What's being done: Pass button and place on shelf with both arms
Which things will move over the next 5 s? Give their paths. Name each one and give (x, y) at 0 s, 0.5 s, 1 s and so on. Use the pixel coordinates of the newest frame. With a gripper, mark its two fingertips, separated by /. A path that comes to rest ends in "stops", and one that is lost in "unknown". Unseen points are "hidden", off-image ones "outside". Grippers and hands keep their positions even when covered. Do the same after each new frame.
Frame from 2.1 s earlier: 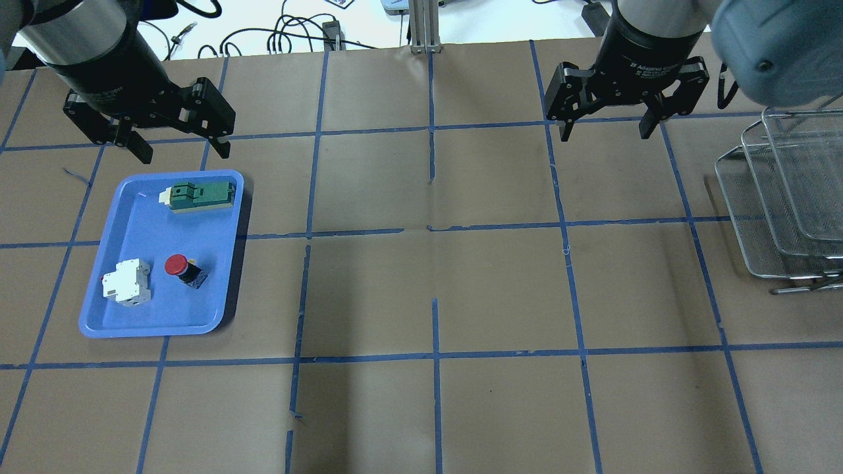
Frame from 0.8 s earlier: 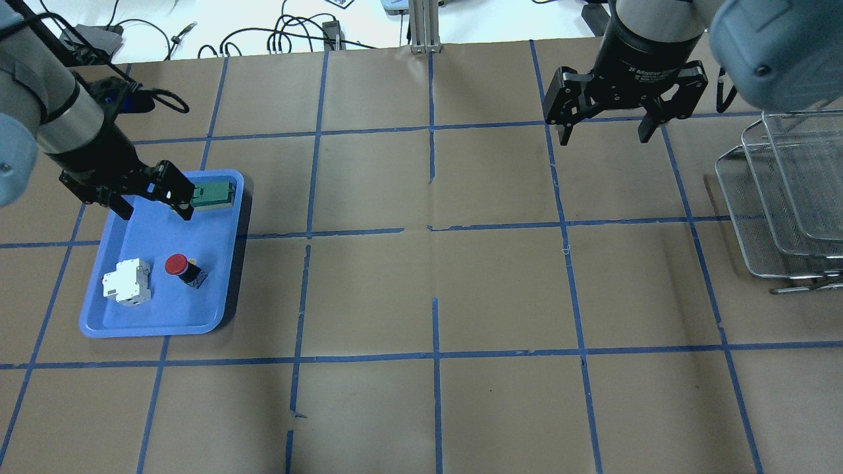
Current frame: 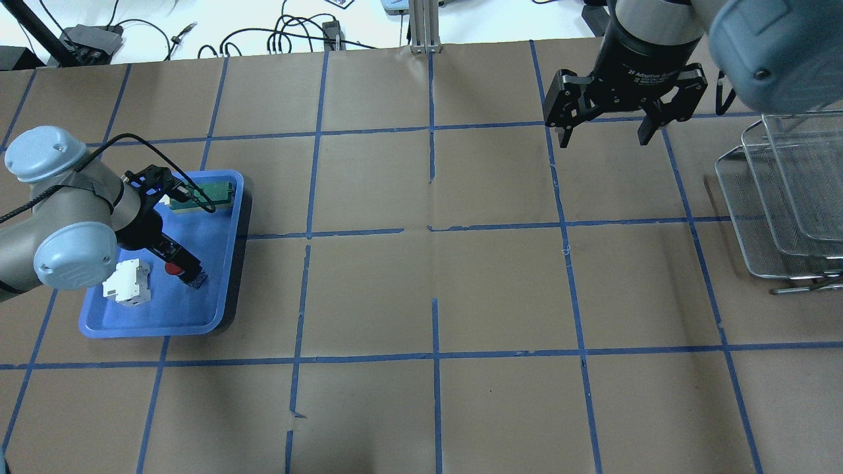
red push button: (184, 270) (184, 270) (183, 269) (232, 239) (328, 191) (407, 163) (438, 148) stops
robot's left gripper: (163, 251)/(197, 272) (165, 258)/(197, 275) (178, 261)/(192, 269) (217, 235)/(230, 236) (343, 193)/(347, 178) (423, 161)/(422, 140) (441, 152)/(438, 130) stops
robot's right gripper: (567, 142)/(640, 140) (567, 143)/(640, 141) (567, 143)/(640, 141) (569, 140)/(642, 138) (586, 128)/(664, 127) (608, 109)/(690, 103) (584, 152)/(662, 143) (613, 154)/(681, 160) (661, 138)/(694, 169) (634, 123)/(642, 160) (563, 135)/(565, 180)

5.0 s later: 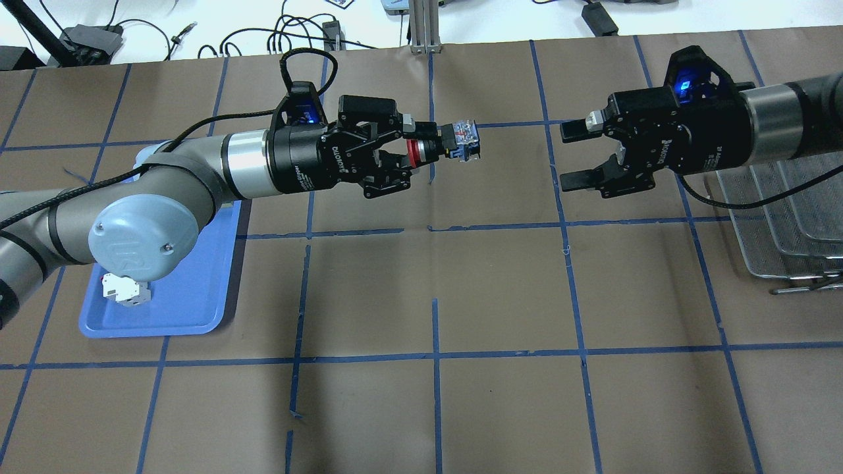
red push button: (444, 145) (445, 145) (447, 146) (447, 146) (446, 146) (446, 145) (470, 155) (531, 179) (630, 193) (769, 189) (831, 182)
robot's left gripper: (445, 151)/(442, 128) (445, 151)/(443, 129) (446, 151)/(444, 129) (447, 151)/(445, 129) (447, 150)/(445, 129) (447, 150)/(445, 129) (442, 159)/(438, 115) (414, 155)/(408, 97) (343, 173)/(353, 126) (306, 173)/(340, 136) (238, 153)/(296, 136)
robot's right gripper: (560, 134)/(562, 180) (509, 120)/(510, 177) (473, 109)/(477, 168) (473, 106)/(477, 163) (467, 126)/(472, 166) (465, 142)/(468, 162) (466, 133)/(470, 153) (517, 162)/(524, 178) (642, 185)/(658, 192) (798, 178)/(820, 173) outside

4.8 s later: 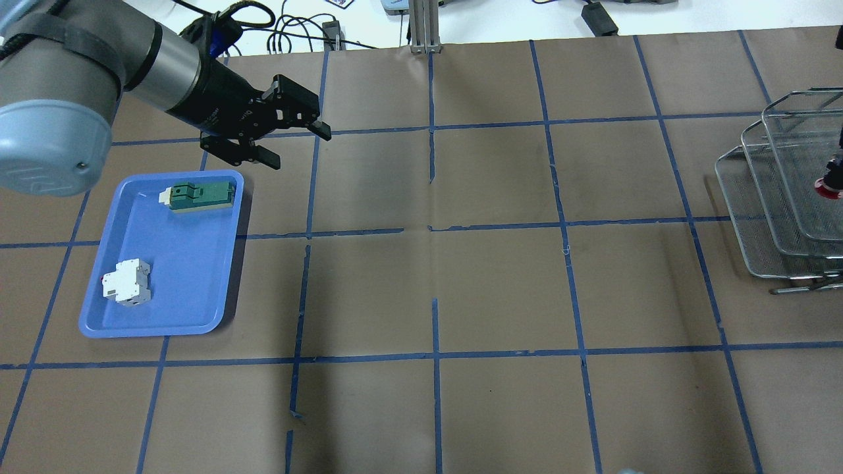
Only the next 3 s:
robot's left gripper: (279, 163)/(326, 136) (192, 158)/(258, 146) (170, 165)/(240, 157) (162, 174)/(234, 167) stops
robot's right gripper: outside outside outside outside (788, 126)/outside (642, 120)/(716, 116) (584, 127)/(658, 132)

